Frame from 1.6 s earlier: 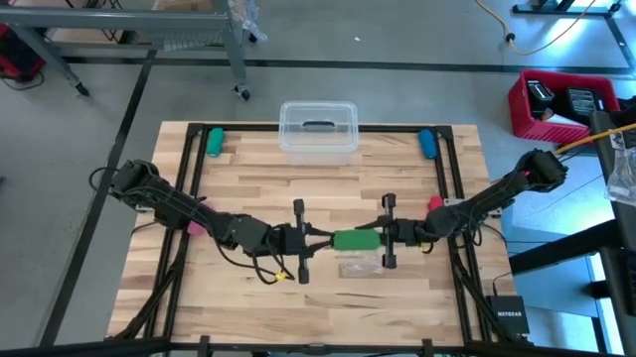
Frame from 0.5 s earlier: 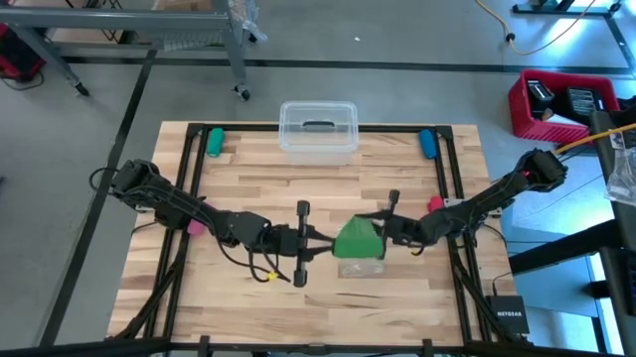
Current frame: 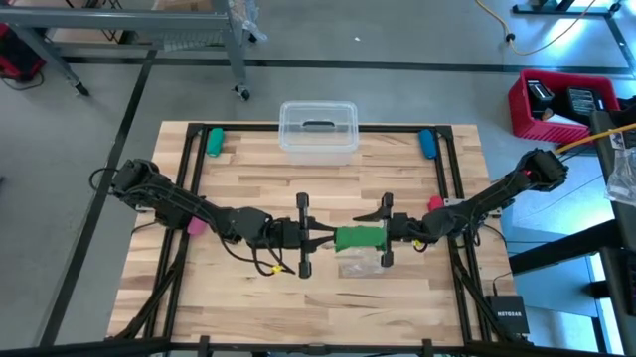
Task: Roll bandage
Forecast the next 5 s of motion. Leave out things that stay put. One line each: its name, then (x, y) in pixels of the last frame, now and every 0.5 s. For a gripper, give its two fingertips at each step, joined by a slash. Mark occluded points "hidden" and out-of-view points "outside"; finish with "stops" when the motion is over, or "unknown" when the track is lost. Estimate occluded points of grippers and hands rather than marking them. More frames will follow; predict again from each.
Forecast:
green bandage roll: (359, 237) (359, 232) (359, 226) (359, 221) (359, 223) (359, 224) (358, 221) (357, 215) (356, 209) (358, 219) (361, 226)
robot's left gripper: (344, 234)/(344, 237) (343, 231)/(344, 233) (343, 224)/(343, 227) (343, 222)/(343, 225) (343, 223)/(343, 226) (343, 223)/(343, 225) (343, 225)/(343, 227) (340, 218)/(341, 221) (339, 204)/(340, 207) stops
robot's right gripper: (353, 233)/(353, 220) (359, 241)/(357, 221) (373, 240)/(369, 220) (366, 234)/(366, 215) (374, 237)/(372, 218) (372, 232)/(371, 214) (365, 228)/(365, 224) (356, 222)/(356, 222) (351, 229)/(351, 229) (360, 249)/(360, 249) (369, 271)/(369, 270)

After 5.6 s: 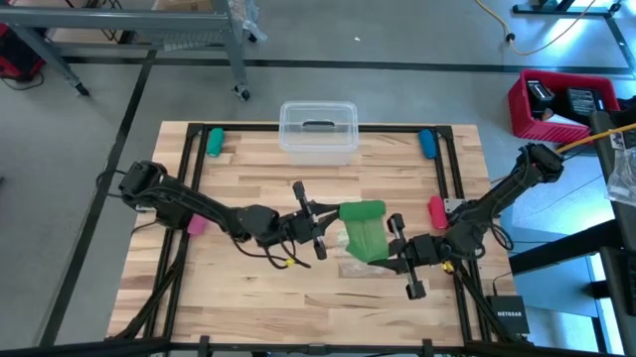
green bandage roll: (364, 228) (364, 229) (362, 228) (361, 231) (360, 235) (359, 239) (359, 260) (358, 262) (357, 264) stops
robot's left gripper: (346, 205)/(347, 207) (347, 214)/(348, 216) (345, 226)/(346, 228) (344, 234)/(344, 236) (344, 236)/(344, 238) (343, 237)/(344, 239) (344, 254)/(344, 256) (343, 260)/(343, 263) stops
robot's right gripper: (369, 265)/(369, 265) (368, 255)/(368, 255) (356, 228)/(356, 228) (356, 214)/(357, 214) (356, 218)/(357, 212) (355, 214)/(361, 199) (364, 242)/(363, 226) (356, 250)/(355, 236) (358, 239)/(358, 226) (344, 255)/(342, 241) (344, 254)/(343, 242)

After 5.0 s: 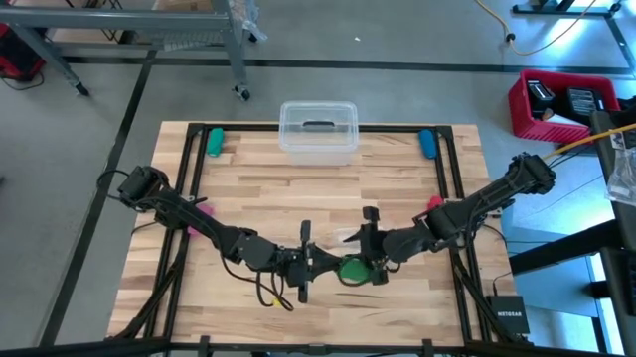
green bandage roll: (357, 268) (358, 262) (359, 256) (359, 256) (359, 256) (380, 219) (389, 207) (390, 203) stops
clear plastic wrapper: (361, 252) (361, 252) (361, 252) (361, 252) (361, 252) (361, 252) (361, 252) (361, 252) (359, 254) (356, 258) (354, 263)
robot's left gripper: (343, 261)/(343, 263) (345, 254)/(345, 256) (348, 247)/(348, 249) (348, 247)/(349, 249) (342, 242)/(343, 249) (326, 230)/(329, 240) (333, 238)/(335, 247) (333, 237)/(335, 246) (334, 233)/(336, 242) (336, 229)/(339, 237) (334, 243)/(337, 251)
robot's right gripper: (344, 254)/(343, 242) (382, 240)/(382, 227) (371, 273)/(371, 250) (354, 264)/(356, 244) (354, 261)/(355, 252) (377, 225)/(380, 217) (385, 216)/(388, 208) (387, 223)/(394, 205) (366, 250)/(369, 231) (360, 264)/(360, 244) (358, 264)/(358, 244)

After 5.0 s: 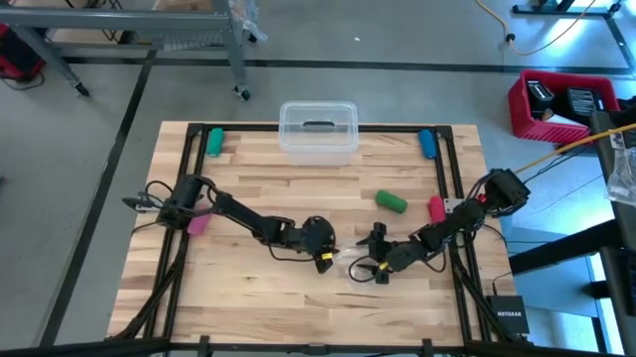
clear plastic wrapper: (354, 263) (356, 266) (356, 268) (357, 271) (358, 272) (357, 272) (357, 273) (357, 276) (356, 272) (351, 269) (346, 267)
robot's left gripper: (334, 243)/(337, 251) (342, 260)/(343, 267) (342, 254)/(343, 258) (342, 259)/(342, 259) (343, 257)/(343, 257) (343, 257)/(343, 257) (343, 258)/(343, 258) (339, 264)/(339, 264) (339, 261)/(339, 262) (343, 246)/(343, 246) (343, 239)/(344, 247)
robot's right gripper: (358, 264)/(358, 244) (358, 263)/(358, 243) (357, 262)/(358, 242) (362, 259)/(362, 239) (380, 265)/(382, 247) (370, 270)/(374, 260) (376, 276)/(378, 267) (371, 276)/(375, 269) (364, 264)/(365, 261) (357, 257)/(357, 257) (348, 247)/(348, 246)

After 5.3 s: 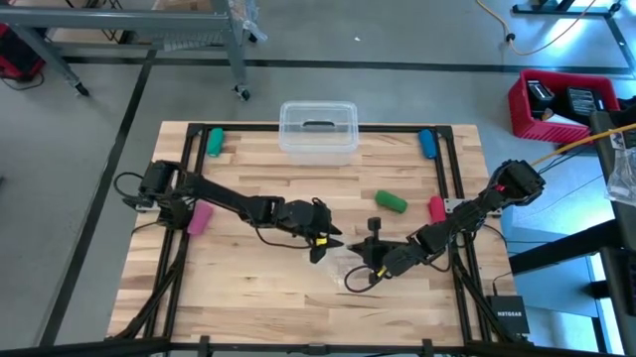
robot's left gripper: (341, 234)/(342, 244) (343, 234)/(344, 243) (345, 236)/(345, 240) (345, 237)/(345, 238) (348, 238)/(348, 240) (347, 244)/(347, 246) stops
robot's right gripper: (348, 247)/(348, 246) (348, 247)/(348, 246) (348, 247)/(348, 246) (348, 248)/(348, 247) (367, 253)/(367, 242) (352, 250)/(352, 243) (350, 246)/(351, 243) (350, 235)/(350, 235) (350, 234)/(350, 234) (352, 253)/(353, 242) (348, 250)/(349, 242)

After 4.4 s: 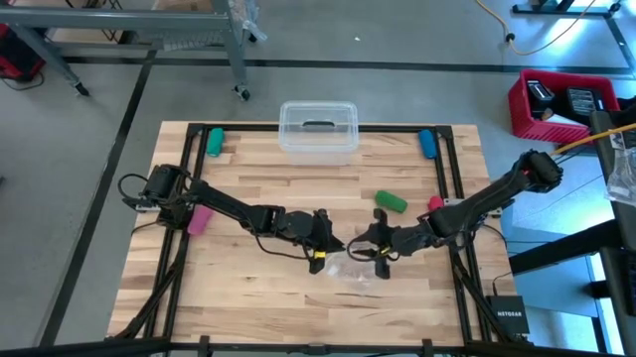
clear plastic wrapper: (351, 266) (351, 265) (353, 259) (356, 253) (356, 248) (355, 244) (353, 243) stops
robot's left gripper: (344, 247)/(344, 249) (344, 247)/(344, 249) (344, 248)/(344, 250) (342, 249)/(342, 251) (338, 255)/(338, 257) (335, 257)/(335, 259) (328, 239)/(328, 248) (339, 231)/(339, 241) (341, 231)/(341, 240) (342, 232)/(342, 241) (347, 233)/(347, 236)
robot's right gripper: (354, 251)/(354, 241) (348, 253)/(349, 242) (348, 239)/(348, 239) (349, 233)/(349, 232) (354, 224)/(354, 224) (357, 224)/(357, 224) (361, 229)/(361, 229) (357, 234)/(357, 234) (357, 234)/(357, 234) (355, 235)/(355, 235) (351, 239)/(351, 239)

